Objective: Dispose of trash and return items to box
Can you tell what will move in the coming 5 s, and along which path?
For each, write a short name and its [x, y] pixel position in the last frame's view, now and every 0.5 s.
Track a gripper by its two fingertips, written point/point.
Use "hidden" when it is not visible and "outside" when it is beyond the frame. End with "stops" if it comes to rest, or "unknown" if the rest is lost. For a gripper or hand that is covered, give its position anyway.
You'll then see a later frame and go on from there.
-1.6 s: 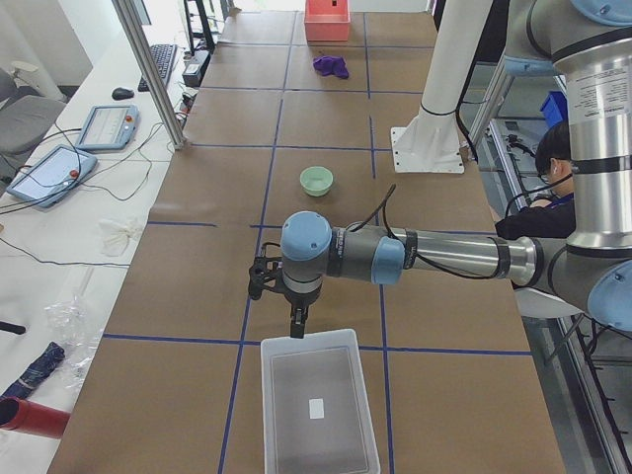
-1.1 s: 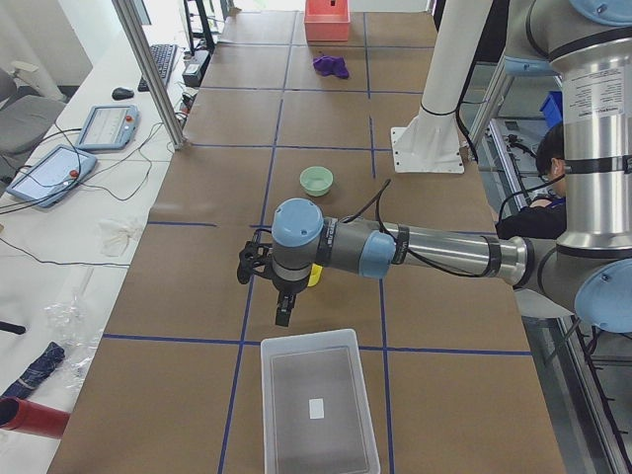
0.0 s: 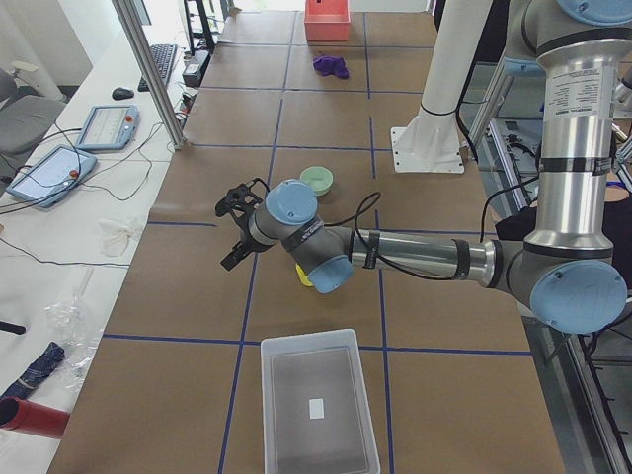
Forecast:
yellow cup: [308, 273] [308, 273] [308, 273] [308, 273] [305, 269] [303, 265] [300, 289] [297, 319] [297, 347] [301, 370] [308, 367]
robot's left gripper: [230, 263]/[255, 240] [268, 258]/[289, 235] [289, 285]/[302, 263] [297, 284]/[307, 266] [302, 284]/[309, 270] [297, 274]/[297, 273] [294, 271]/[295, 270] [280, 311]/[281, 310] [285, 351]/[286, 351] [290, 370]/[291, 369] [307, 359]/[308, 359]

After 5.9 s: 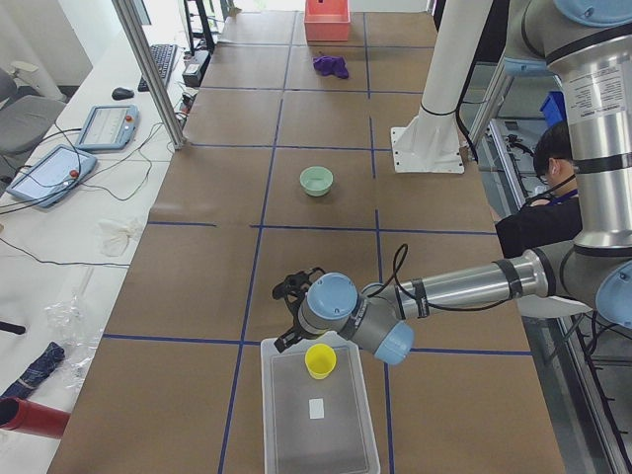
purple cloth: [331, 66] [331, 66] [331, 66] [331, 66] [327, 53] [323, 34] [318, 16] [320, 8] [327, 14] [332, 19] [332, 19]
robot's left gripper: [286, 345]/[314, 327] [268, 317]/[297, 299] [261, 310]/[291, 292] [260, 307]/[290, 289] [260, 307]/[290, 289] [260, 306]/[290, 289] [259, 305]/[289, 287] [256, 300]/[285, 281] [254, 298]/[283, 279] [258, 274]/[282, 252] [281, 230]/[298, 208]
robot's right gripper: [321, 6]/outside [320, 26]/[313, 19] [331, 54]/[322, 45] [336, 67]/[327, 58] [332, 66]/[329, 64] [323, 40]/[323, 39] outside outside outside outside outside

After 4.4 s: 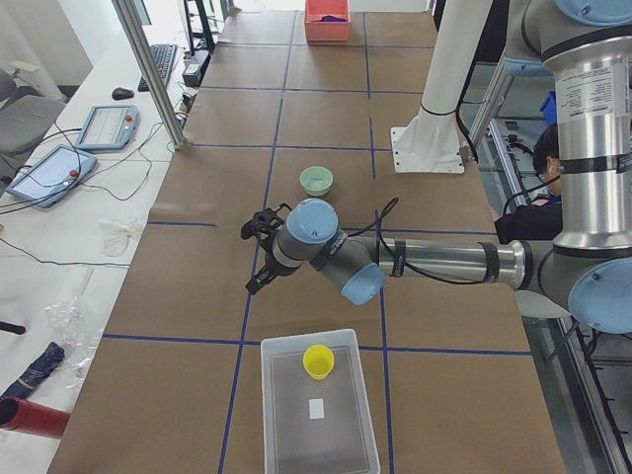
pale green bowl: [316, 181] hidden [316, 181] [316, 181] [316, 181] [316, 181] [316, 181] [316, 166] [306, 214] [294, 266] [295, 315]
robot's left gripper: [256, 286]/[281, 264] [273, 242]/[291, 219] [299, 212]/[312, 192] [314, 204]/[317, 190] [313, 200]/[315, 188] [312, 198]/[314, 187] [315, 196]/[316, 191] [314, 180]/[314, 180] [299, 185]/[300, 185] [277, 246]/[278, 245] [266, 344]/[267, 343]

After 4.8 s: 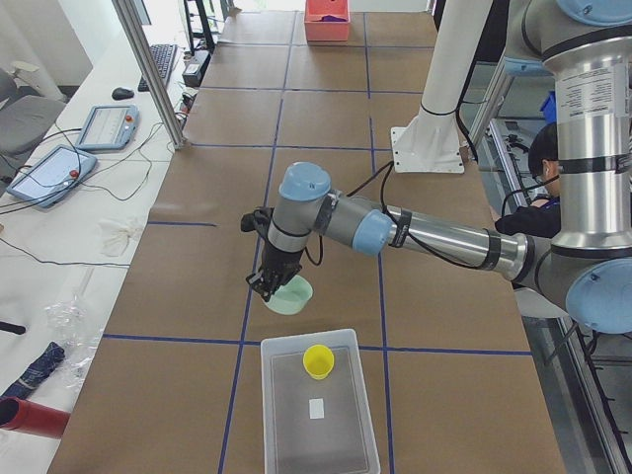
pale green bowl: [288, 294] [302, 337] [317, 381] [325, 416] [318, 431] [315, 436] stops
robot's left gripper: [266, 298]/[267, 297] [277, 385]/[278, 385] [301, 417]/[302, 416] [309, 423]/[311, 421] [293, 420]/[316, 398] [269, 362]/[290, 332] [277, 321]/[292, 289] [302, 346]/[308, 310] [311, 355]/[315, 319] stops
robot's right gripper: [334, 4]/outside [334, 4]/outside [333, 3]/outside [333, 3]/outside [332, 3]/outside [326, 1]/outside [325, 7]/[322, 1] [330, 16]/[328, 11] [334, 13]/[332, 6] stops

